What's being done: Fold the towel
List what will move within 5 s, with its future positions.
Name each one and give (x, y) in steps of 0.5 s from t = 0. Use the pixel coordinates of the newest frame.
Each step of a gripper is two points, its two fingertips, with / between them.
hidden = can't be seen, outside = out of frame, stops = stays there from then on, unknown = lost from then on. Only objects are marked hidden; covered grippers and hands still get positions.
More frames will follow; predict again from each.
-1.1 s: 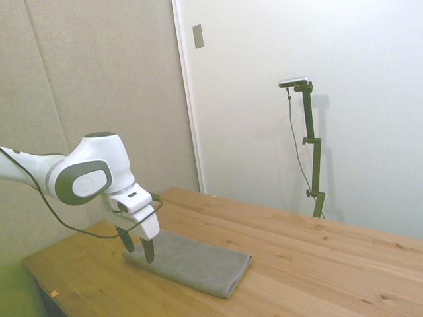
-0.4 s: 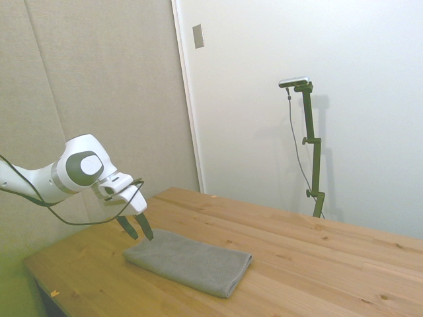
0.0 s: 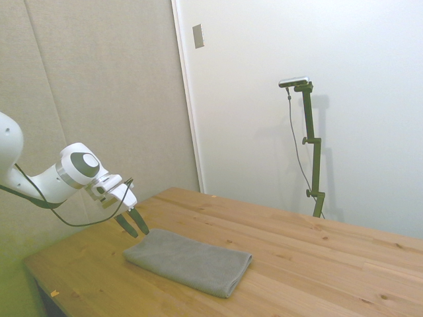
gray towel: (190, 262) (190, 262) (190, 262) (190, 262) (190, 262) (190, 262) (190, 260) (190, 258) (195, 254) (201, 252) (205, 254)
gripper: (145, 232)/(136, 235) (139, 234)/(131, 239) (145, 239)/(137, 245) (152, 241)/(144, 247) (150, 243)/(143, 248) (147, 247)/(143, 250) (147, 244)/(147, 244) (153, 229)/(153, 229) (168, 219)/(168, 219) (181, 220)/(181, 220) (197, 230)/(197, 230)

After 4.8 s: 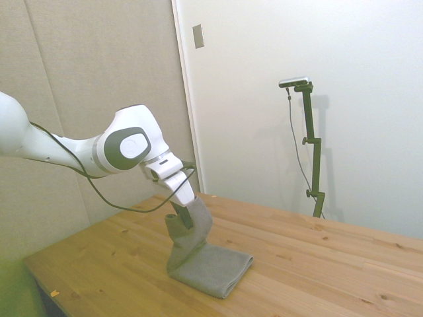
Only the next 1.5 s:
gray towel: (204, 253) (206, 255) (208, 265) (208, 267)
gripper: (189, 225)/(189, 225) (197, 231)/(197, 231) (199, 231)/(196, 229) (199, 236)/(190, 229)

